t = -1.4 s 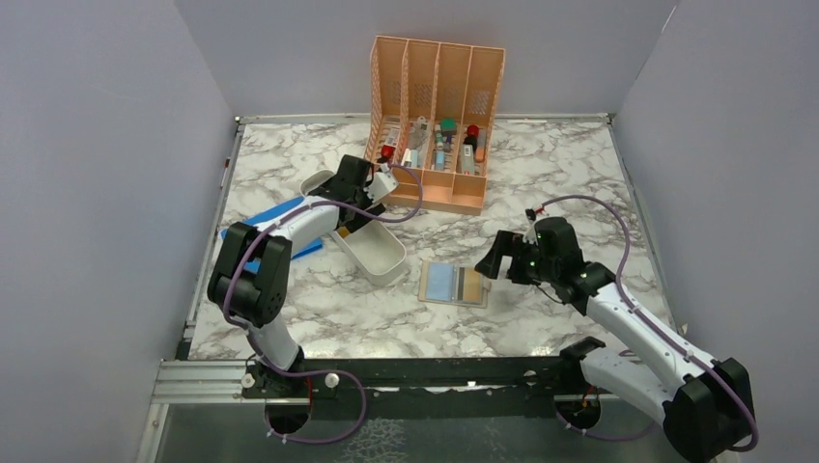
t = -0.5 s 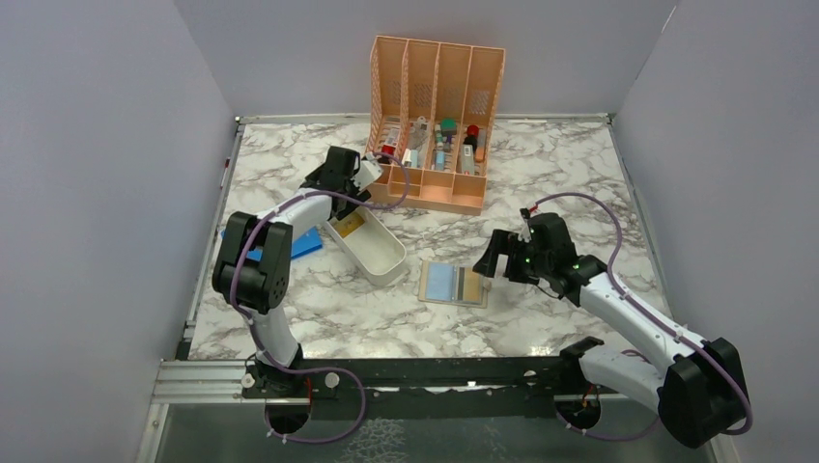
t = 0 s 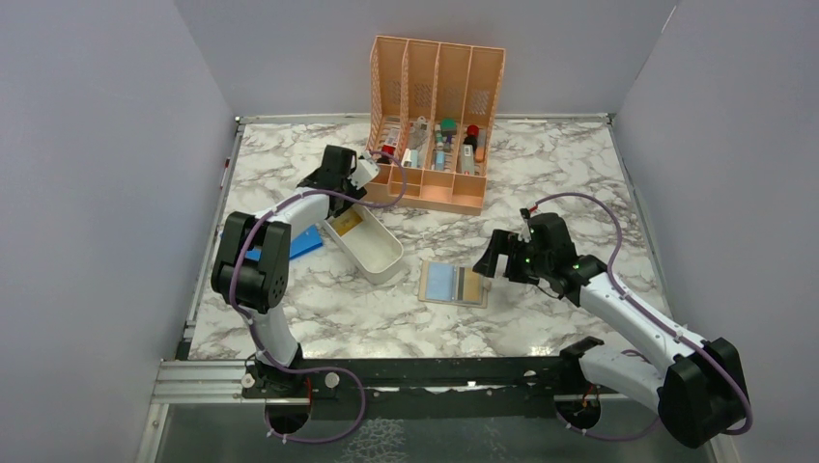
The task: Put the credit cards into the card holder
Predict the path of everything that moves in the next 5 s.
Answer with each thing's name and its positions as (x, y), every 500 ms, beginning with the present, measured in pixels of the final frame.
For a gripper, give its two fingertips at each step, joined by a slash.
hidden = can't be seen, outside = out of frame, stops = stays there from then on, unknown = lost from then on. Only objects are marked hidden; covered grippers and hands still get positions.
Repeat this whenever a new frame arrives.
grey credit card with black stripe: hidden hidden hidden hidden hidden hidden (370, 194) (351, 208) (337, 217) (335, 219) (350, 228)
robot's left gripper: (316, 182)/(331, 201) (319, 186)/(329, 198) (321, 189)/(328, 197) (325, 191)/(327, 193) (329, 188)/(329, 188) (346, 167)/(346, 167) (369, 192)/(369, 192) (358, 216)/(358, 216) (336, 217)/(336, 217) (334, 218)/(334, 218) (341, 218)/(341, 218)
robot's right gripper: (475, 268)/(505, 273) (475, 269)/(504, 274) (474, 267)/(504, 272) (474, 267)/(503, 272) (473, 267)/(502, 273) (473, 269)/(502, 274) (477, 273)/(489, 276) (442, 287)/(457, 289) (428, 285)/(446, 285) (436, 284)/(443, 284) (437, 286)/(438, 286)

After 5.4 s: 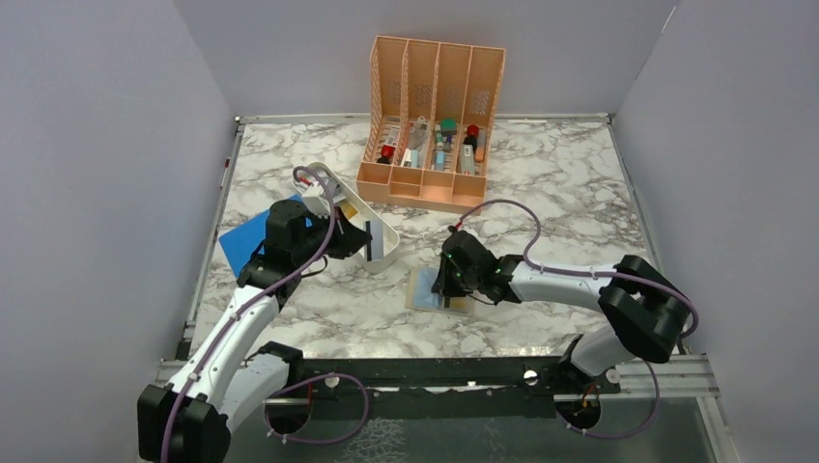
grey credit card with black stripe: (374, 239) (404, 271) (420, 289) (435, 291) (443, 293) (437, 291) stops
robot's left gripper: (371, 235)/(371, 235) (405, 268)/(405, 268) (416, 281)/(416, 281) (429, 285)/(429, 285) (442, 287)/(442, 287) (431, 278)/(431, 278) stops
robot's right gripper: (433, 289)/(435, 289) (436, 291)/(438, 291) (435, 290)/(437, 290) (438, 288)/(447, 289) (452, 282)/(462, 283) (456, 299)/(459, 300) (454, 297)/(457, 298) (458, 296)/(461, 297) (465, 302)/(470, 302) (470, 305)/(475, 306) (471, 306)/(475, 307)

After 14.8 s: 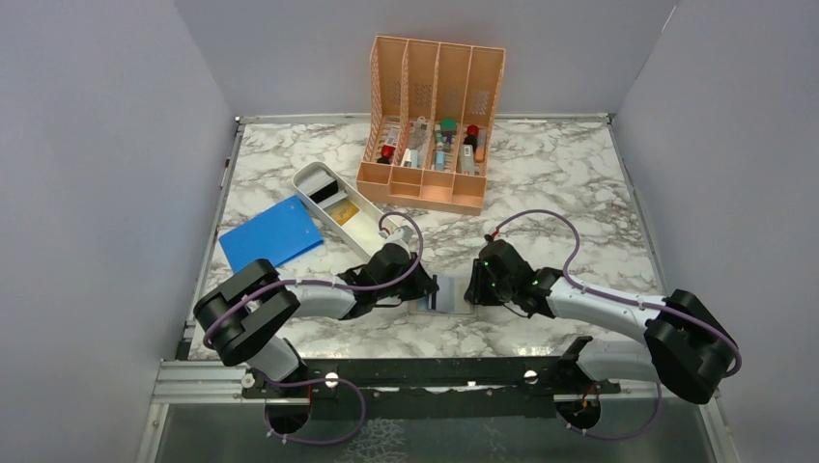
grey credit card with black stripe: (439, 293) (441, 292) (442, 292) (441, 293) (441, 293) (443, 294) (444, 295) (446, 296) (449, 297) (458, 296) (459, 295)
robot's left gripper: (436, 287)/(438, 287) (441, 284)/(441, 284) (440, 290)/(444, 290) (435, 288)/(447, 287) (434, 291)/(447, 290) (436, 291)/(451, 291) (436, 291)/(451, 291) (440, 292)/(454, 292) (445, 292)/(460, 292) (446, 281)/(461, 281) (395, 240)/(411, 240)

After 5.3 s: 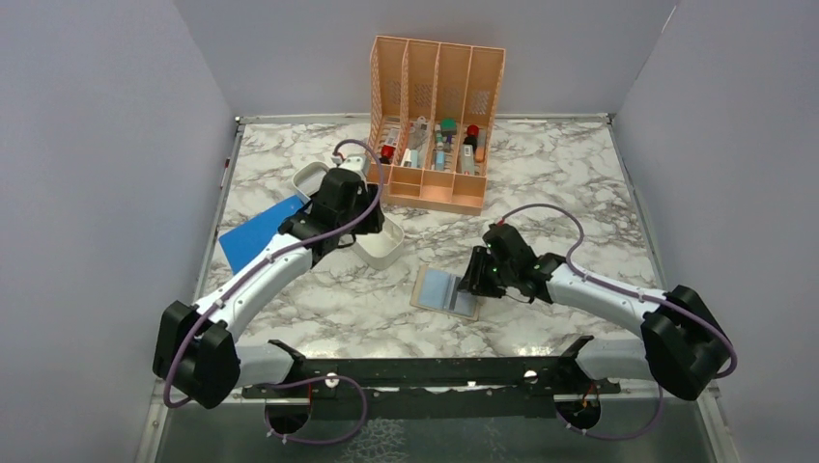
robot's left gripper: (366, 217)/(382, 217) (338, 191)/(357, 202) (329, 187)/(345, 203) (323, 182)/(338, 198) (318, 177)/(330, 191) (318, 180)/(329, 193) (320, 181)/(327, 190) (320, 181)/(327, 189) (321, 180)/(326, 185) (326, 185)/(327, 185) (330, 165)/(330, 165)
robot's right gripper: (458, 288)/(471, 291) (451, 275)/(463, 277) (449, 266)/(462, 267) stops

